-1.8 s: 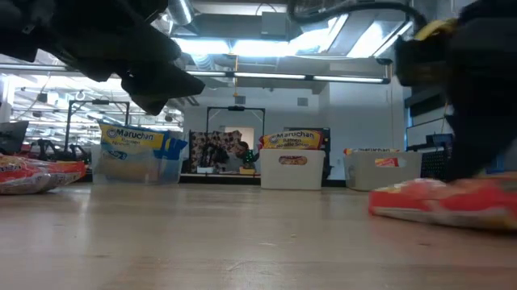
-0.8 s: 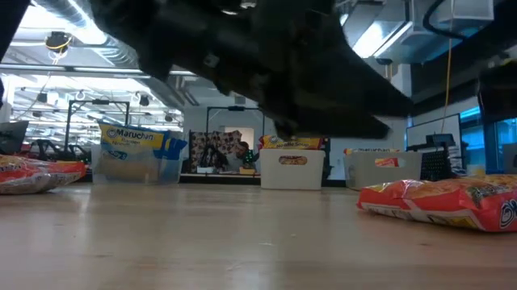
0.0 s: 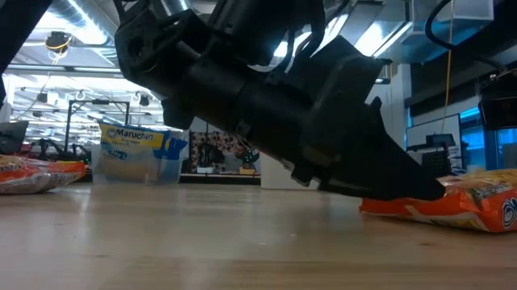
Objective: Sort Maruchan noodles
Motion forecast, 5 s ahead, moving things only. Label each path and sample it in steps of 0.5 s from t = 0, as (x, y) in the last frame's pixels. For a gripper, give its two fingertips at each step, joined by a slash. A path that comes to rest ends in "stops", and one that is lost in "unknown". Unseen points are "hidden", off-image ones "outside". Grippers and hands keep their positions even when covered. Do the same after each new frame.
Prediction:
orange chicken ramen packet: (451, 201) (450, 201) (449, 201) (444, 191) (412, 131) (375, 75) (343, 42) (320, 19) (310, 12) (305, 8) (303, 5)
robot's left gripper: (402, 204)/(428, 203) (402, 205)/(428, 204) (402, 204)/(428, 204) (397, 160)/(419, 146) (307, 87)/(303, 59) (251, 44)/(241, 3) (268, 22)/outside (270, 39)/(269, 3) (274, 25)/outside (273, 15)/outside (272, 6)/outside
robot's right gripper: outside (506, 177)/outside (482, 183)/(493, 225) (474, 187)/(475, 196) (429, 131)/(428, 136) (355, 20)/(354, 24) (335, 3)/(335, 7) outside outside outside outside

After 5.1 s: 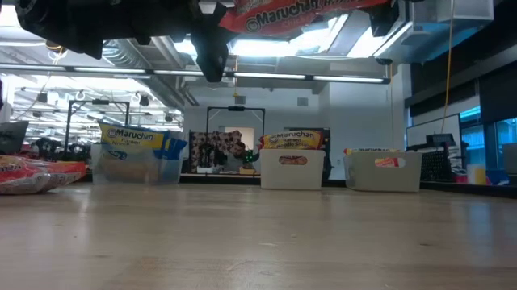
orange chicken ramen packet: (303, 4) (294, 2) (308, 19) (306, 31) (304, 63) (303, 80) (304, 83) (310, 73) (343, 72) (377, 91) (384, 120)
robot's left gripper: (272, 6)/outside outside (268, 22)/(264, 17) (269, 45)/(265, 43) (271, 65)/(268, 62) (271, 73)/(269, 68) (271, 73)/(269, 68) (271, 72)/(270, 67) (266, 67)/(263, 61) (216, 72)/(210, 67) (204, 91)/(199, 86)
robot's right gripper: outside outside outside outside/(297, 43) outside/(294, 44) (289, 38)/(293, 77) (298, 59)/(298, 76) (302, 61)/(302, 62) (338, 52)/(338, 52) (372, 84)/(372, 84) (373, 112)/(373, 112)

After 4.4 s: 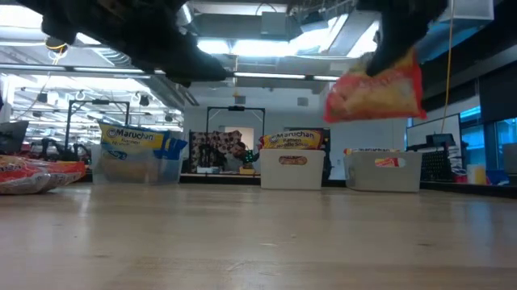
orange chicken ramen packet: (376, 85) (382, 115) (379, 140) (370, 154) (365, 153) (359, 145) (351, 141) (361, 157) (358, 158) (357, 166) (357, 166)
white plastic bin: (383, 171) (383, 171) (380, 171) (375, 171) (371, 171) (364, 171) stops
robot's left gripper: (225, 74)/(219, 69) (201, 89)/(196, 84) (209, 92)/(204, 88) (209, 92)/(205, 88) (209, 92)/(205, 88) (211, 92)/(207, 88) (211, 92)/(207, 88) (211, 91)/(207, 87) (212, 88)/(209, 84) stops
robot's right gripper: (368, 75)/(368, 76) (373, 107)/(373, 107) (367, 132)/(367, 132) (361, 154)/(361, 153) (358, 138)/(358, 138) (356, 145)/(356, 145) (346, 131)/(346, 131) (357, 150)/(357, 150) (353, 152)/(353, 152) (351, 159)/(350, 156) (360, 131)/(362, 123)

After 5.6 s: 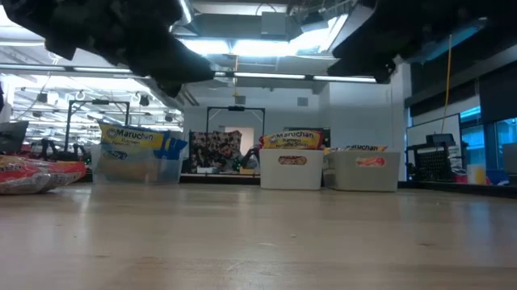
crumpled orange chicken ramen packet: (20, 175) (20, 175) (20, 175) (72, 180) (140, 185) (162, 186) (163, 186) (166, 186) (179, 186) (185, 178) (186, 181)
robot's left gripper: (214, 74)/(210, 66) (104, 113)/(92, 99) outside (66, 171)/(58, 165) (149, 159)/(127, 149) (113, 140)/(84, 132) (114, 152)/(107, 144) (127, 171)/(124, 154) (146, 193)/(146, 168) (164, 176)/(160, 147) (167, 170)/(161, 155)
robot's right gripper: (333, 57)/(329, 73) (317, 13)/(312, 50) (279, 43)/(282, 76) (285, 74)/(289, 97) (275, 55)/(282, 83) (227, 63)/(242, 101) (222, 115)/(243, 157) (200, 139)/(227, 174) (208, 156)/(237, 183) (212, 162)/(241, 186) (213, 158)/(240, 182)

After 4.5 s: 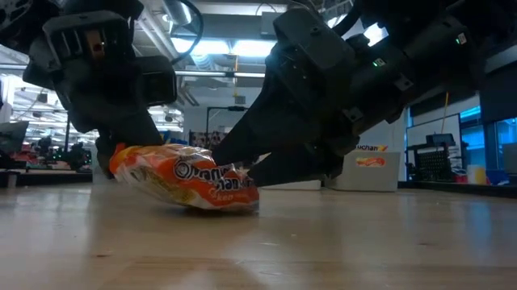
crumpled orange chicken ramen packet: (185, 178) (186, 181) (182, 177) (178, 173) (178, 177) (179, 184) (182, 188) (189, 189) (195, 189) (216, 143) (241, 89)
robot's left gripper: (164, 176)/(160, 147) (167, 170)/(161, 155) (160, 167)/(150, 154) (175, 137)/(157, 125) (195, 110)/(178, 103) (197, 92)/(182, 84) (127, 162)/(119, 153) (114, 189)/(112, 172) (137, 211)/(134, 196) (142, 153)/(136, 136) (167, 82)/(159, 58)
robot's right gripper: (212, 162)/(241, 186) (213, 158)/(240, 182) (240, 94)/(259, 133) (234, 86)/(256, 121) (241, 62)/(257, 104) (239, 76)/(250, 115) (283, 126)/(302, 164) (242, 171)/(287, 224) (214, 165)/(253, 215) (228, 162)/(239, 176) (267, 81)/(274, 94)

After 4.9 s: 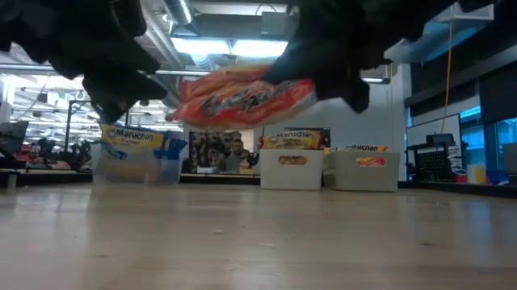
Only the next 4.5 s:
crumpled orange chicken ramen packet: (242, 98) (235, 52) (224, 31) (214, 17) (212, 20) (210, 14) (209, 17) (212, 25) (212, 40) (211, 39)
robot's left gripper: (164, 94)/(158, 72) (182, 68)/(173, 37) (202, 46)/outside (212, 43)/(205, 2) (212, 38)/(207, 11) (210, 32)/(203, 7) (203, 26)/(189, 9) (207, 37)/(194, 22) (204, 53)/(192, 41) (205, 53)/(193, 40)
robot's right gripper: (260, 91)/(268, 103) (254, 49)/(260, 62) (241, 33)/(248, 47) (232, 16)/(239, 31) (230, 15)/(237, 31) outside/(281, 40) outside outside/(219, 28) (207, 2)/(220, 46) (212, 21)/(217, 37)

